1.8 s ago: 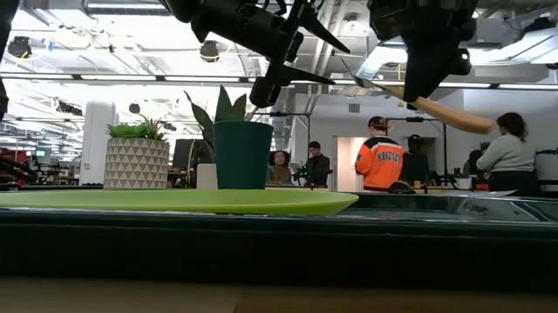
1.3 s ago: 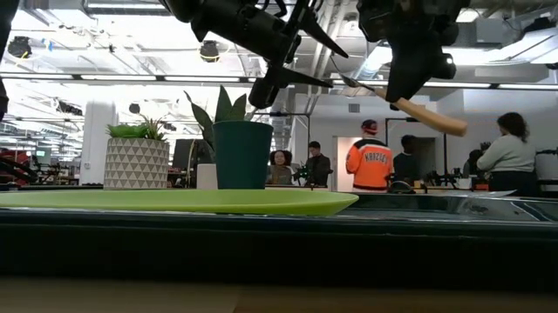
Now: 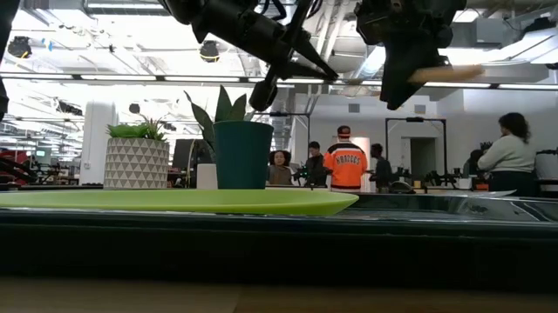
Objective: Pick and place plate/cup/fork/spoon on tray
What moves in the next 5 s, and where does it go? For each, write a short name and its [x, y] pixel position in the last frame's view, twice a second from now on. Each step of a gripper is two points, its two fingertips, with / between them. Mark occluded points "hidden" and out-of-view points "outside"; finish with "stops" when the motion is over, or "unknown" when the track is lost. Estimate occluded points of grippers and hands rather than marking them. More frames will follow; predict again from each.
fork with wooden handle: [412, 77] [421, 93] [452, 136] [476, 191] [450, 198] [438, 194] [430, 200] [429, 203] [408, 211] [403, 213] [403, 213]
robot's left gripper: [338, 78]/[338, 78] [337, 79]/[337, 79] [380, 104]/[380, 104] [398, 158]/[398, 158] [375, 169]/[375, 169] [376, 138]/[376, 138] [378, 171]/[378, 171] [372, 181]/[372, 180] [371, 188]/[372, 184] [378, 172]/[381, 166] [421, 65]/[425, 54]
robot's right gripper: [385, 100]/[393, 109] [475, 65]/[477, 97] outside outside outside outside outside outside outside outside outside

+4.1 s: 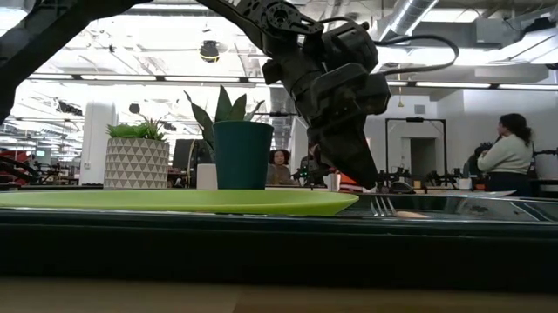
spoon with wooden handle: hidden hidden hidden hidden hidden hidden [539, 100] [525, 95] [510, 90] stops
robot's left gripper: [371, 188]/[373, 183] [388, 150]/[391, 142] [423, 59]/[428, 44] [415, 63]/[422, 36] [411, 69]/[419, 43] [409, 84]/[420, 62] [420, 108]/[435, 82] [438, 90]/[451, 62] [439, 95]/[453, 69] [443, 88]/[457, 60] [443, 90]/[457, 63]
robot's right gripper: outside outside outside outside outside outside outside outside [538, 93]/[538, 93] [531, 94]/[531, 94] [524, 93]/[524, 93]

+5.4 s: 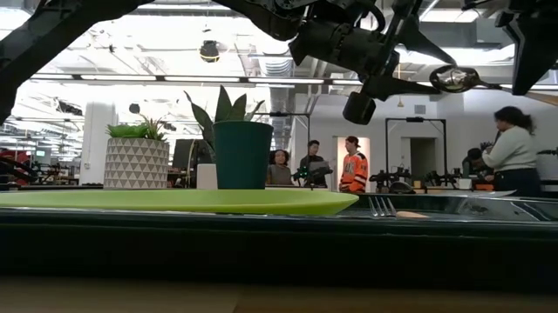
spoon with wooden handle: [506, 90] [505, 89] [504, 88] [530, 165] [534, 201] [525, 205] [519, 186] [516, 156] [527, 30] [515, 10] hidden
robot's left gripper: [444, 89]/[458, 63] [444, 89]/[458, 62] [447, 84]/[460, 56] [445, 87]/[458, 60] [447, 75]/[457, 44] [450, 74]/[460, 42] [450, 74]/[460, 42] [447, 70]/[457, 38] [464, 11]/outside outside outside
robot's right gripper: [523, 93]/[523, 93] [520, 92]/[520, 92] [515, 91]/[514, 91] [541, 90]/[541, 90] outside outside outside outside outside outside outside

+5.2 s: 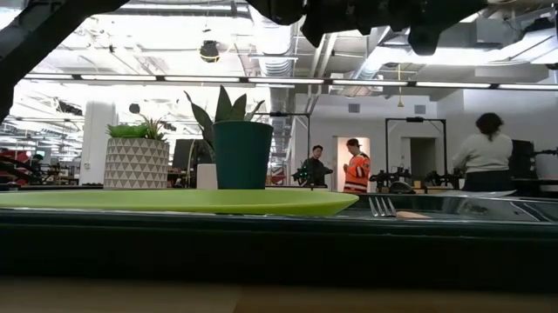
spoon with wooden handle: hidden [527, 2] [526, 17] [497, 101] [491, 155] [474, 192] [458, 204] [452, 206] [448, 209] [445, 211] [445, 211]
robot's left gripper: outside outside outside [452, 79]/[452, 79] [419, 121]/[419, 121] [422, 173]/[422, 173] [417, 186]/[418, 184] [432, 180]/[439, 172] outside outside outside
robot's right gripper: outside outside outside outside outside outside outside outside [505, 93]/[512, 132] [453, 171]/[454, 172] [428, 177]/[429, 178]

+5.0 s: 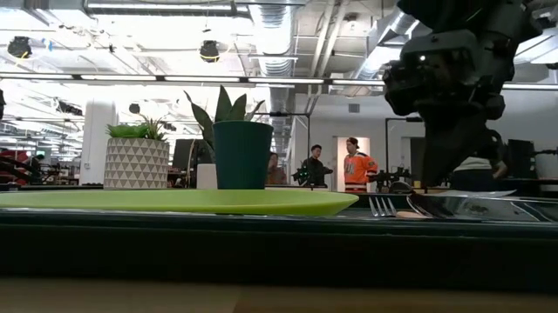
spoon with wooden handle: [445, 211] [445, 211] [445, 211] [444, 211] [441, 211] [432, 210] [433, 210] [433, 210] [437, 212] [442, 214] [434, 211]
robot's left gripper: outside outside outside outside outside outside outside outside outside outside [208, 0]/outside
robot's right gripper: [428, 177]/[429, 178] [431, 175]/[431, 176] [434, 207]/[435, 207] [432, 198]/[432, 199] [424, 199]/[425, 199] [420, 210]/[420, 210] [417, 195]/[417, 196] [530, 195]/[531, 195] outside outside [545, 231]/[545, 231]

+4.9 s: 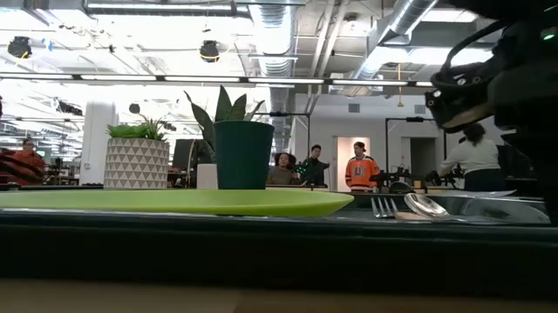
fork with wooden handle: [404, 214] [381, 210] [381, 210] [382, 210] [399, 210] [406, 210] stops
spoon with wooden handle: [439, 212] [412, 207] [412, 207] [412, 207] [413, 207] [419, 207] stops
dark teal cup: [243, 154] [228, 155] stops
robot's left gripper: outside [156, 88]/[161, 75] [155, 92]/[160, 79] [157, 91]/[162, 79] [158, 91]/[163, 79] [159, 92]/[165, 80] [160, 92]/[165, 80] [172, 22]/[175, 4] outside outside outside
robot's right gripper: outside [488, 197]/[488, 197] [399, 185]/[400, 186] [378, 199]/[378, 200] [406, 203]/[407, 203] [422, 203]/[422, 203] [417, 189]/[418, 190] [387, 75]/[388, 77] outside [422, 28]/[423, 31] [431, 81]/[431, 83]

